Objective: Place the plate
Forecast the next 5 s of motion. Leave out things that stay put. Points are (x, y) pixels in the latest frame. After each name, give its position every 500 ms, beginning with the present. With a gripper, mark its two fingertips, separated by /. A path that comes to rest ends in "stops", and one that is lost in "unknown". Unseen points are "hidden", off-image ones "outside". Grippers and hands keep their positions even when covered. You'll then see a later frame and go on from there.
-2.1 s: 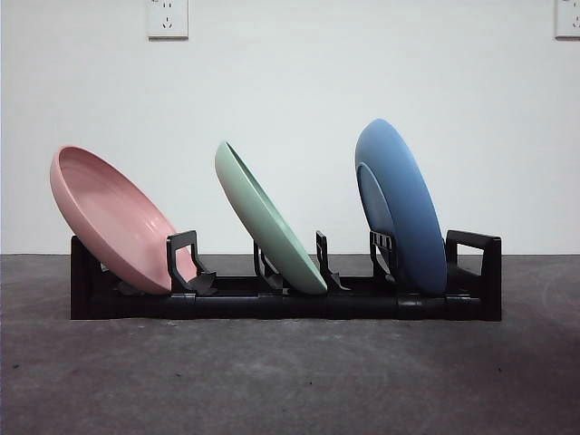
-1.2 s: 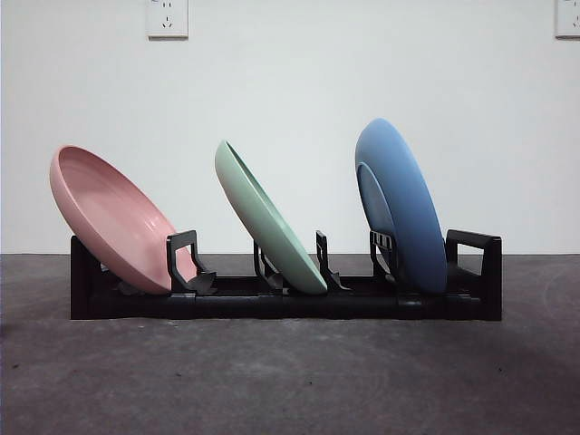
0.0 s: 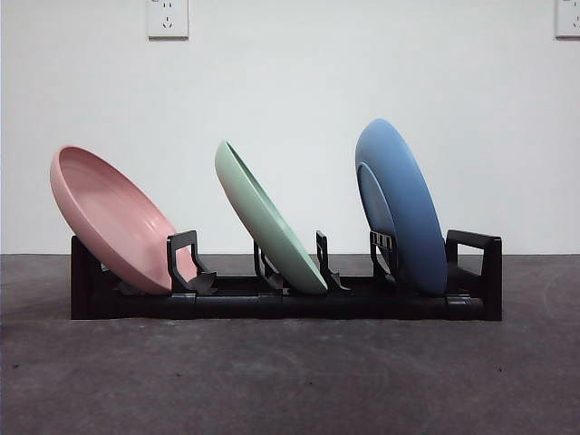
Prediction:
blue plate: (401, 207) (401, 207) (401, 207) (402, 207) (402, 198) (401, 123) (418, 4) (424, 61) (315, 249) (305, 340) (306, 364)
right gripper: outside outside (489, 4)/(553, 49) (371, 87)/(414, 116) (369, 123)/(385, 123) (365, 70)/(382, 69) outside outside (285, 228)/(311, 223) (278, 366)/(303, 355) (243, 88)/(264, 82)

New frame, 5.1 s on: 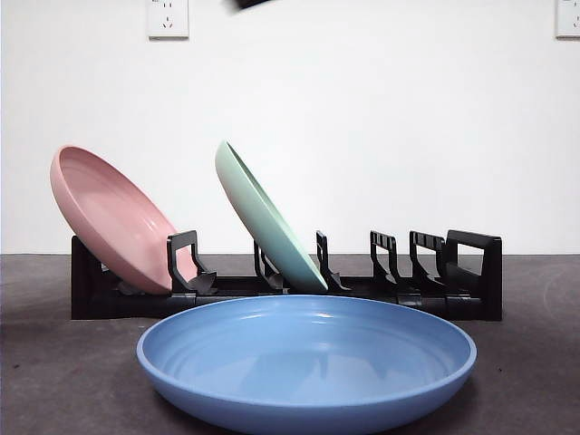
pink plate: (121, 220) (121, 220) (121, 220) (121, 220) (121, 220) (104, 164) (91, 118) (57, 139) (65, 151) (154, 192) (244, 273)
left gripper: outside outside (12, 124)/(60, 128) (39, 142)/(84, 145) (58, 158)/(81, 163) (44, 102)/(60, 110) (19, 62)/(34, 70) outside outside (22, 156)/(44, 156) (99, 225)/(123, 231)

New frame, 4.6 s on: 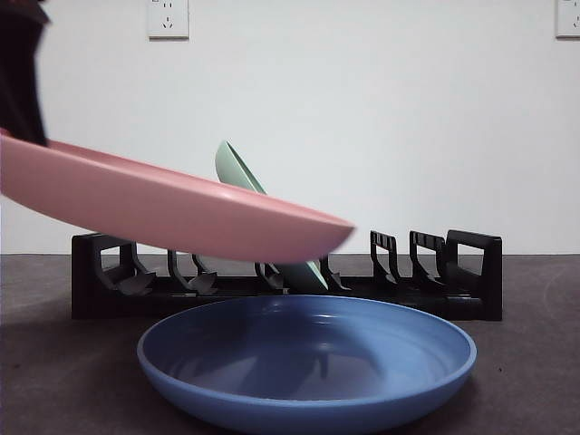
pink plate: (169, 198) (256, 285) (285, 322) (303, 344) stops
green plate: (269, 219) (269, 219) (269, 219) (269, 219) (269, 219) (269, 219) (269, 219) (269, 219) (268, 219) (258, 172) (246, 122)
left gripper: (22, 156)/(44, 156) (112, 236)/(136, 244) (132, 279)/(161, 282) (109, 252)/(152, 245) (35, 133)/(100, 111) outside outside outside outside outside outside
right gripper: outside outside outside outside outside (428, 82)/(472, 105) (248, 93)/(290, 122) (211, 138)/(239, 152) (217, 153)/(230, 154) (211, 97)/(223, 97) (198, 35)/(212, 35)

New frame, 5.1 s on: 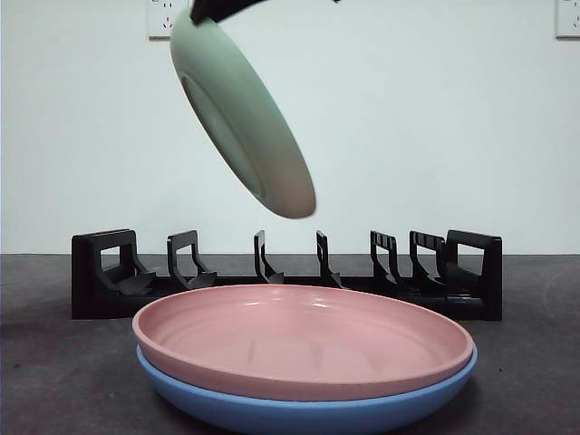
green plate: (243, 112) (319, 105) (335, 165) (321, 306) (307, 330) stops
right gripper: (195, 24)/(209, 24) (272, 37)/(288, 35) (304, 121)/(320, 116) (306, 304)/(322, 294) (289, 351)/(306, 339) (283, 237)/(306, 225) (408, 138)/(435, 135) outside outside outside outside

